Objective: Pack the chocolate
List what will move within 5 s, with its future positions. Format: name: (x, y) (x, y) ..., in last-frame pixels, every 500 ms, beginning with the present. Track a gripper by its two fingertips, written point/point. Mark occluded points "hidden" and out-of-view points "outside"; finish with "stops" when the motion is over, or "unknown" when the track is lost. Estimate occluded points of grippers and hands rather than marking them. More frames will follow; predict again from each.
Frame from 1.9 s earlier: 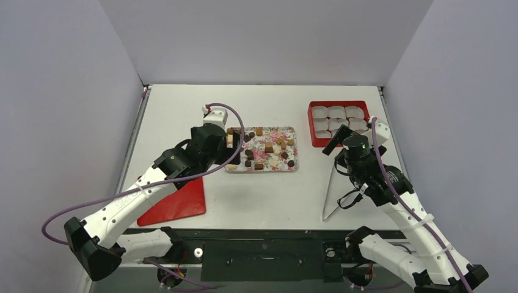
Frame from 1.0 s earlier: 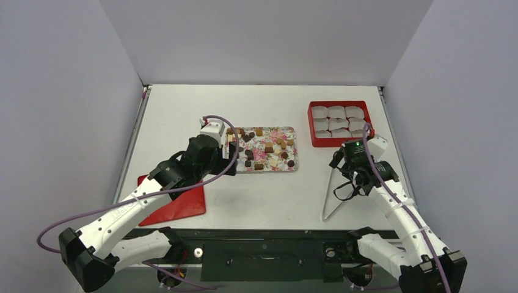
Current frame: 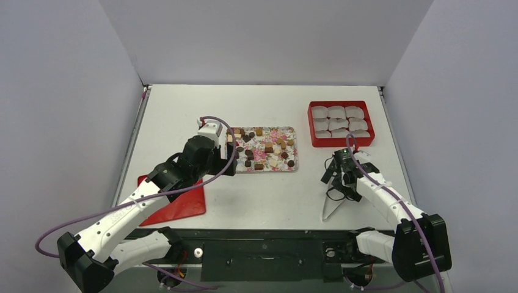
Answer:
metal tongs: (337, 193) (336, 193) (334, 190) (328, 190) (326, 189) (325, 188) stops
right gripper: (323, 180)/(356, 199) (320, 185)/(351, 203) (318, 189)/(346, 206) (309, 193)/(339, 210) (307, 193)/(336, 210) (307, 195)/(335, 207) (307, 195)/(335, 207) (309, 195)/(335, 206) (309, 195)/(334, 205) (310, 196)/(333, 204) (313, 195)/(336, 199)

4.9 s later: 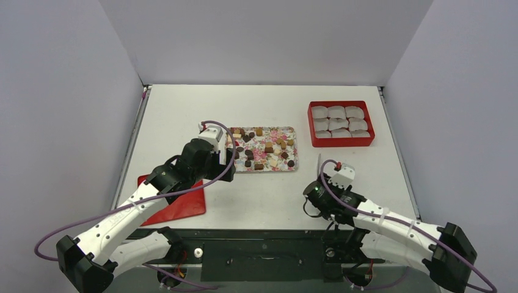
metal tongs: (329, 187) (321, 172) (308, 164) (300, 160) (292, 162) (287, 167) (284, 170) (284, 170) (287, 165) (305, 143) (323, 123)
left gripper: (193, 146)/(231, 149) (188, 144)/(227, 148) (181, 143)/(221, 147) (176, 145)/(217, 149) stops
right gripper: (313, 197)/(337, 202) (313, 185)/(335, 185) (304, 177)/(323, 172) (296, 170)/(314, 165) (290, 170)/(305, 165) (284, 174)/(299, 169) (281, 177)/(296, 172) (281, 177)/(295, 172) (285, 172)/(299, 168) (301, 151)/(315, 148) (316, 130)/(330, 130)

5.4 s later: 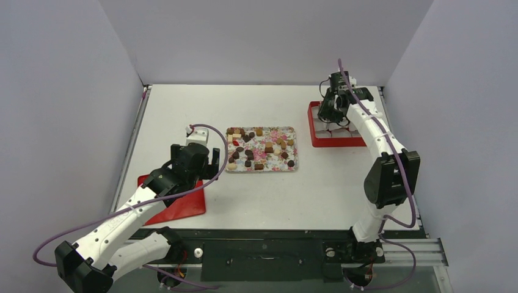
metal tongs: (329, 117) (325, 118) (324, 118) (328, 117) (331, 118) (316, 131) (296, 149) (292, 153) (291, 154) (293, 152) (314, 134)
caramel chocolate: (283, 145) (283, 145) (283, 145) (283, 145) (283, 145) (283, 145) (283, 145) (283, 145) (283, 145) (285, 141) (307, 122)
right gripper: (322, 118)/(336, 121) (319, 118)/(332, 121) (317, 117)/(332, 120) (320, 118)/(336, 121) (322, 122)/(339, 124) (310, 137)/(328, 137) (293, 154)/(310, 151) (289, 158)/(305, 155) (290, 159)/(303, 156) (292, 157)/(305, 154) (310, 139)/(324, 139)

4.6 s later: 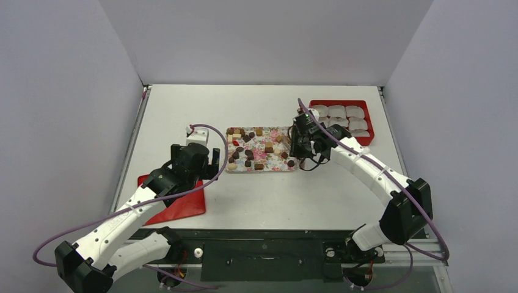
metal tongs: (294, 151) (321, 128) (342, 114) (342, 117) (342, 117) (342, 117) (337, 122) (318, 128) (298, 135) (286, 139) (286, 139)
caramel chocolate: (286, 139) (315, 116) hidden hidden hidden hidden (335, 114) stops
right gripper: (292, 156)/(306, 154) (317, 133)/(331, 134) (335, 116)/(349, 119) (335, 117)/(349, 121) (334, 116)/(349, 121) (333, 117)/(350, 122) (330, 127)/(347, 130) (311, 134)/(329, 134) (292, 141)/(310, 139) (280, 146)/(297, 142) (281, 146)/(296, 142)

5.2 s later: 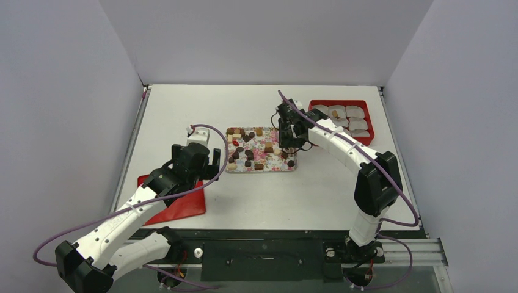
metal tongs: (286, 139) (305, 126) (346, 114) (363, 110) (362, 111) (360, 111) (359, 111) (359, 110) (357, 109) (328, 114) (294, 131)
tan chocolate: (278, 138) (297, 114) hidden hidden hidden hidden hidden hidden hidden hidden hidden
right gripper: (282, 146)/(295, 142) (301, 130)/(315, 130) (339, 116)/(353, 121) (356, 110)/(369, 117) (354, 109)/(367, 115) (353, 108)/(366, 115) (351, 107)/(366, 115) (350, 108)/(367, 116) (347, 111)/(365, 118) (321, 120)/(341, 123) (290, 139)/(309, 136)

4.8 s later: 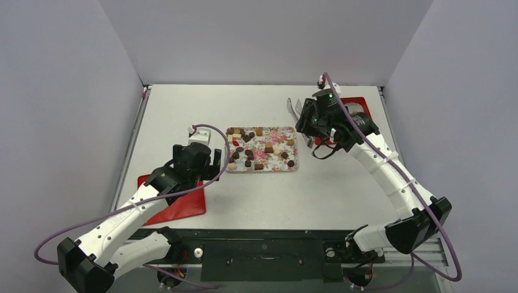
metal tongs: (302, 122) (277, 149) (263, 158) (257, 162) (257, 162) (261, 158) (271, 152) (283, 148) (322, 129) (333, 123) (330, 124)
dark chocolate: (250, 157) (250, 157) (250, 157) (249, 156) (248, 154) (252, 148) (263, 141) (277, 135) hidden hidden hidden
right gripper: (298, 130)/(317, 129) (274, 156)/(292, 152) (260, 169)/(275, 162) (254, 171)/(269, 165) (255, 170)/(267, 165) (258, 167)/(271, 163) (268, 161)/(282, 157) (280, 153)/(295, 152) (315, 134)/(330, 135) (327, 124)/(340, 129) (324, 122)/(338, 127)

